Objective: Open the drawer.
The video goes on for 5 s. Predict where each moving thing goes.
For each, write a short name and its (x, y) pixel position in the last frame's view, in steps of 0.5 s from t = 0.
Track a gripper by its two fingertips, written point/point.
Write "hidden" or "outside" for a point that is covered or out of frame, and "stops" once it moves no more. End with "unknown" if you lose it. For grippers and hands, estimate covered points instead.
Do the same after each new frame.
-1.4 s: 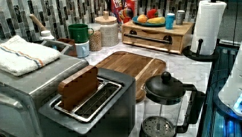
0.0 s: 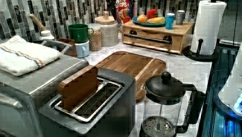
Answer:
wooden drawer with black handle: (156, 36) (156, 36) (156, 36) (156, 36) (156, 36) (156, 36) (156, 36) (156, 36) (156, 36) (155, 36) (152, 39)
black robot gripper: (115, 16)/(130, 11) (123, 20)/(136, 15) (131, 24)/(142, 18) (139, 28)/(148, 21) (138, 35)/(146, 28) (137, 44)/(144, 37) (141, 52)/(148, 44) (141, 52)/(149, 45) (139, 48)/(149, 41) (135, 47)/(147, 42) (129, 52)/(140, 46)

